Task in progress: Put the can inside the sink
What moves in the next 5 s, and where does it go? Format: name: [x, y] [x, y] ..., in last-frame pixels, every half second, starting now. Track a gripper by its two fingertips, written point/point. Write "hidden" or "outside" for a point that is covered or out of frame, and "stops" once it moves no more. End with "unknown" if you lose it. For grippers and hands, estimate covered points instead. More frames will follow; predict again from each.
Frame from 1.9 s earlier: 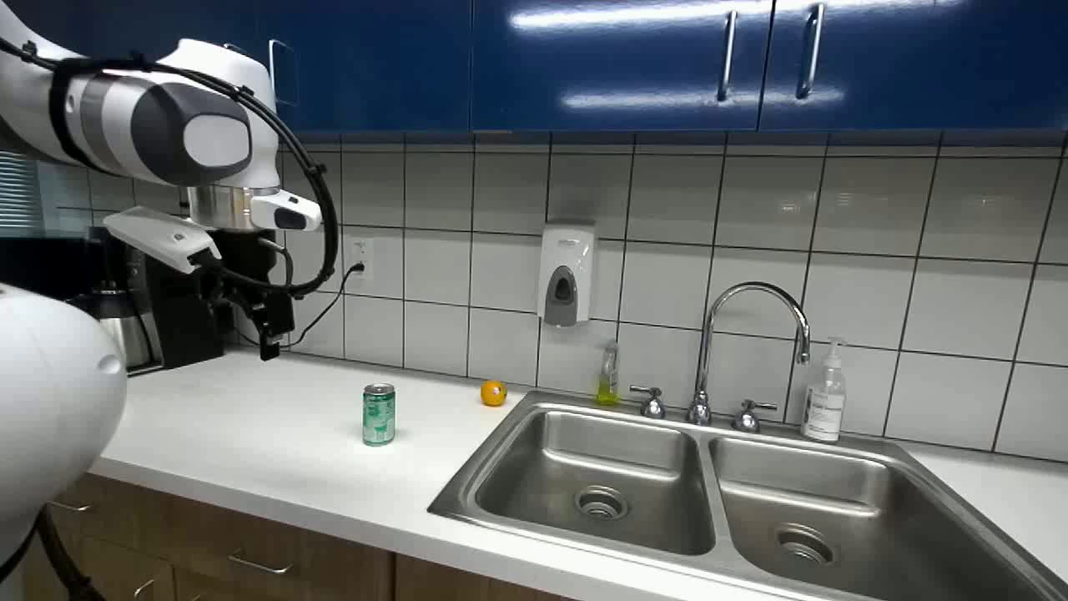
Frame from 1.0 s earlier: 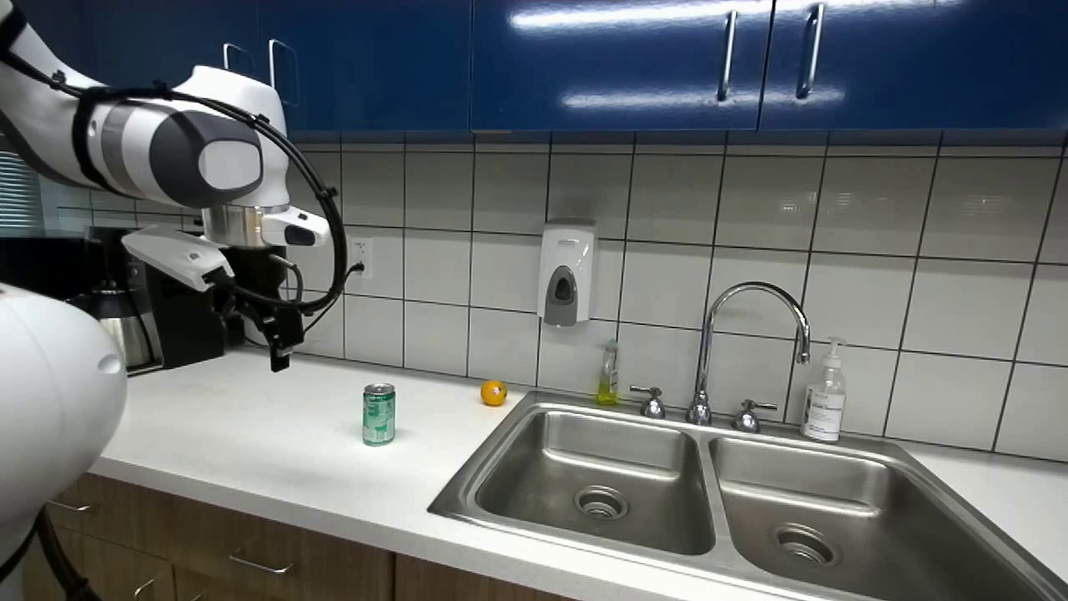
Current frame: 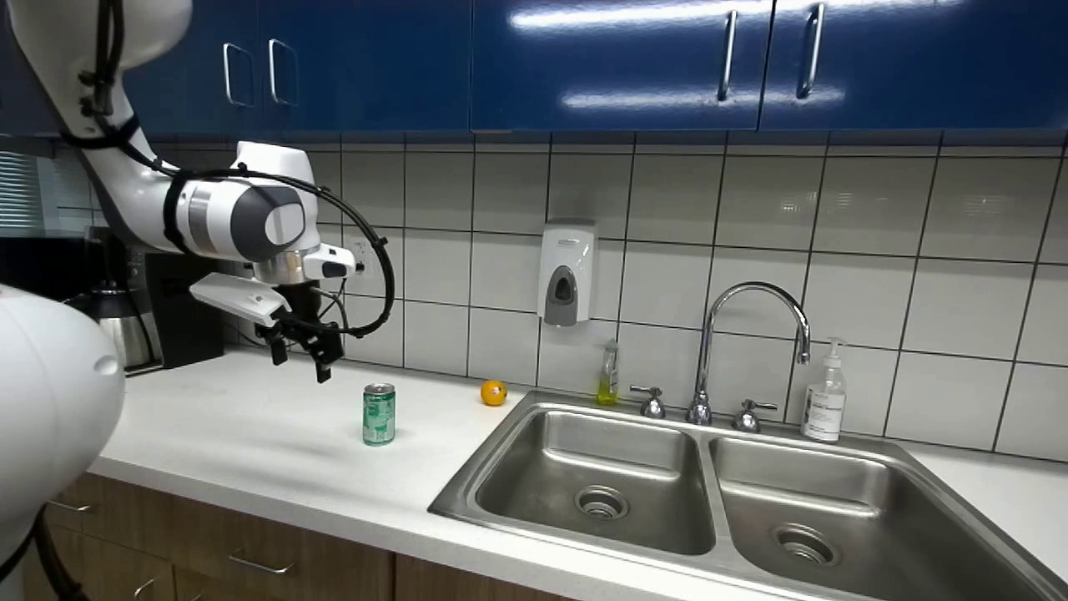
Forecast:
gripper: [324, 378]/[281, 363] [358, 382]/[316, 370] [379, 389]/[340, 378] [385, 393]/[347, 384] [382, 396]/[344, 388] [388, 397]/[350, 388] [396, 400]/[359, 392] [400, 406]/[364, 398] [402, 407]/[367, 400] [394, 411]/[370, 406] [388, 407]/[366, 400]

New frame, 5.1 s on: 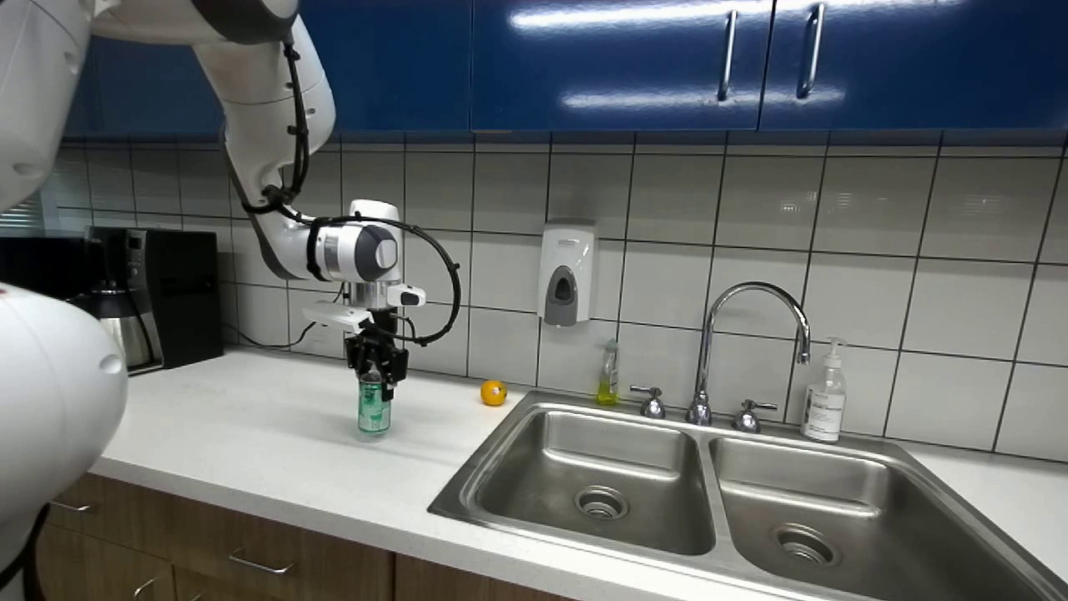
green soda can: [374, 402] [377, 378] [382, 369] [382, 374] [391, 376] [418, 380] [467, 395] [507, 417] [528, 442] [547, 460] [558, 474]
gripper: [388, 400]/[366, 393] [390, 374]/[368, 367] [394, 367]/[373, 359] [393, 371]/[371, 363] [394, 374]/[372, 366] [429, 376]/[409, 368] [478, 393]/[460, 383] [520, 413]/[503, 401] [538, 441]/[520, 428] [558, 458]/[540, 445] [568, 473]/[551, 459]

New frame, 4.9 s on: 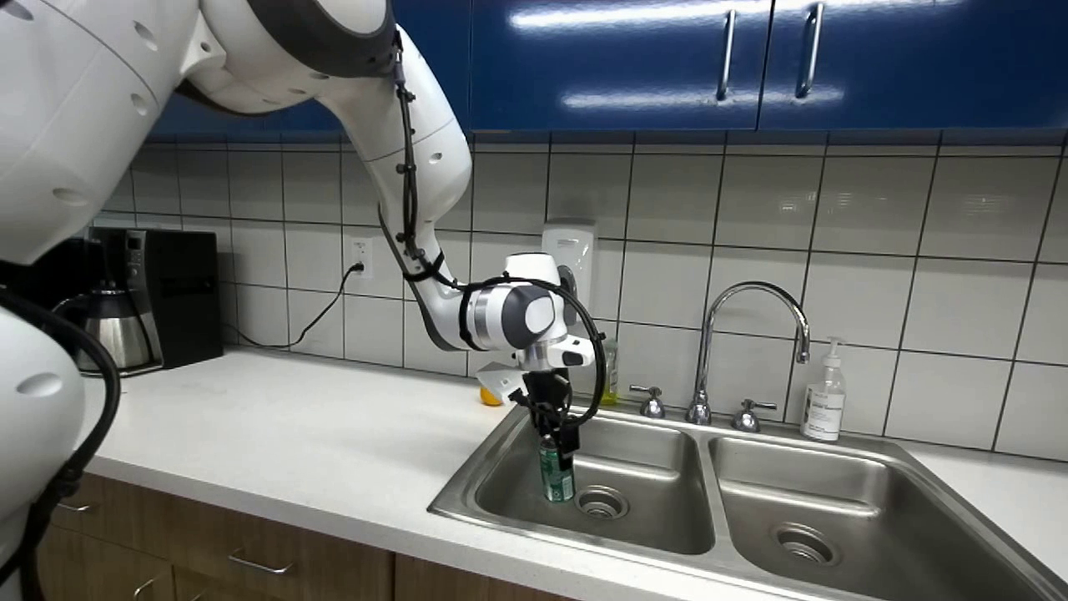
green soda can: [557, 471] [560, 482] [562, 494] [561, 503] stops
gripper: [567, 469]/[550, 456] [569, 481]/[553, 466] [570, 493]/[556, 477] [570, 508]/[556, 492] [570, 513]/[556, 497] [572, 512]/[555, 492] [575, 508]/[555, 485] [580, 506]/[559, 484] [581, 484]/[562, 463] [559, 458]/[536, 440] [510, 437]/[477, 421]

